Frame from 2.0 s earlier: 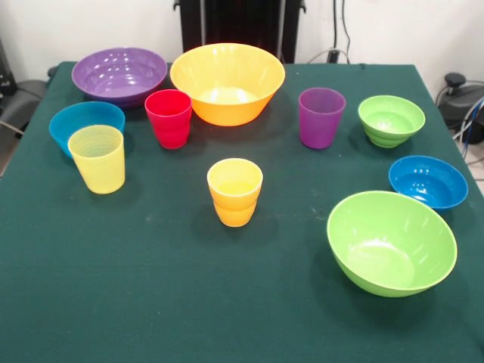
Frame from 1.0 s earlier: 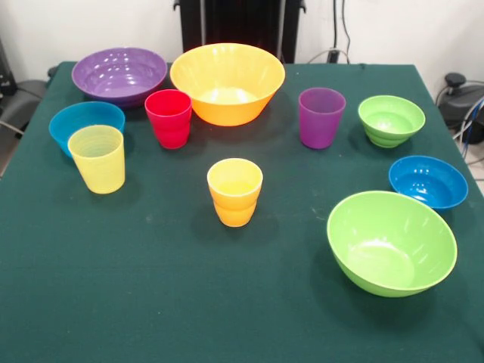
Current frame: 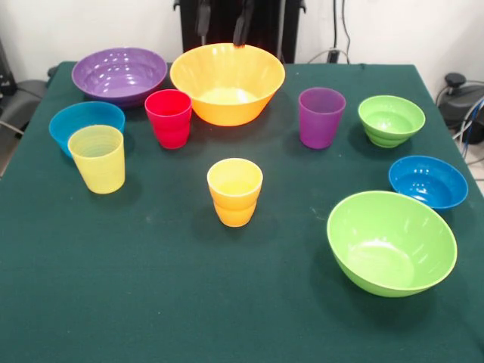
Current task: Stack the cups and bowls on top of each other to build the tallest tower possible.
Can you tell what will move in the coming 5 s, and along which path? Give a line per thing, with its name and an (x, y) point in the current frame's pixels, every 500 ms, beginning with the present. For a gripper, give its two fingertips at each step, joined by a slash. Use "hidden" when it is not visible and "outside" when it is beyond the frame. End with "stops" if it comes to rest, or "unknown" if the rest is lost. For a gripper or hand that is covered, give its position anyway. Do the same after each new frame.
red and black gripper: (201, 35)/(238, 45) (216, 79)/(252, 88) (236, 82)/(273, 90) (257, 64)/(292, 76) (258, 44)/(288, 64) (242, 42)/(266, 68) (240, 52)/(263, 79) (247, 71)/(270, 97) (251, 82)/(273, 108) (251, 91)/(273, 116) (250, 97)/(272, 122)

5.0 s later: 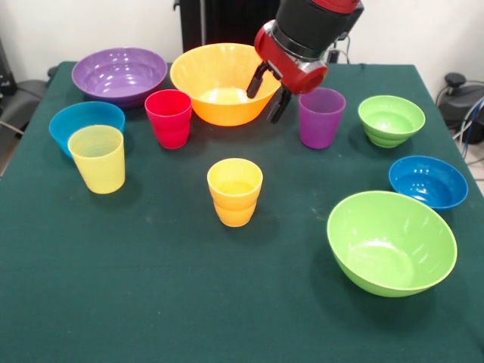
red cup: (169, 118) (169, 118) (169, 118) (169, 118) (169, 118) (169, 118) (169, 118) (169, 118) (169, 118) (161, 133) (155, 164)
red and black gripper: (250, 97)/(272, 122) (253, 101)/(275, 126) (253, 87)/(274, 112) (247, 71)/(267, 95) (243, 85)/(261, 109) (241, 100)/(260, 124) (236, 108)/(255, 133) (235, 110)/(254, 135) (236, 108)/(254, 134) (243, 105)/(256, 124) (250, 104)/(257, 113)

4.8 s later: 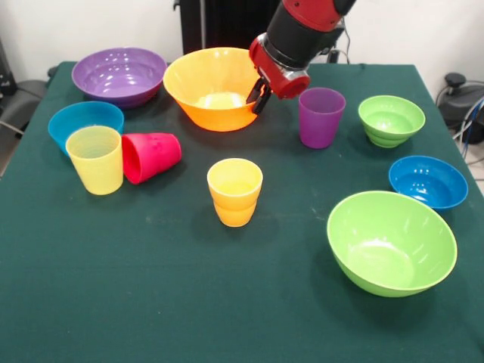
large orange bowl: (221, 88) (223, 88) (225, 89) (228, 88) (231, 97) (242, 104) (254, 113) (264, 130) (268, 144) (267, 150) (267, 151)
red cup: (149, 157) (165, 175) (178, 184) (182, 186) (180, 185) (177, 183) (174, 181) (170, 179) (165, 175) (159, 171) (154, 165)
purple cup: (321, 118) (321, 118) (321, 118) (321, 118) (321, 118) (325, 118) (332, 121) (343, 134) (354, 156) (355, 172) (353, 176)
yellow-orange ridged cup: (234, 191) (234, 191) (234, 191) (234, 191) (234, 191) (234, 191) (234, 191) (234, 192) (231, 195) (226, 199) (213, 223)
red and black gripper: (249, 104)/(256, 113) (252, 104)/(259, 113) (253, 110)/(259, 120) (250, 116)/(257, 126) (256, 118)/(262, 129) (271, 118)/(278, 129) (286, 121)/(293, 132) (294, 133)/(302, 146) (297, 150)/(306, 163) (296, 162)/(306, 174) (296, 165)/(305, 177)

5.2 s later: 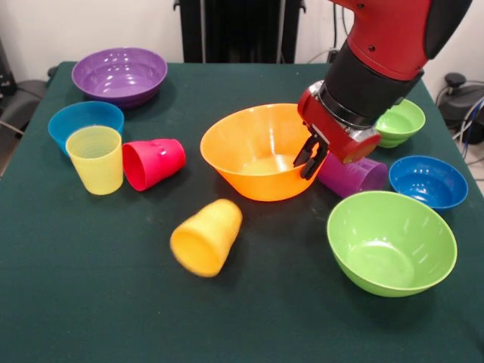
red cup: (152, 163) (147, 157) (146, 153) stops
red and black gripper: (296, 166)/(305, 178) (295, 166)/(304, 178) (294, 165)/(303, 178) (290, 162)/(306, 182) (289, 155)/(315, 184) (301, 145)/(328, 173) (329, 120)/(361, 148) (325, 109)/(356, 137) (299, 115)/(326, 144) (281, 111)/(305, 141) (280, 102)/(301, 133)

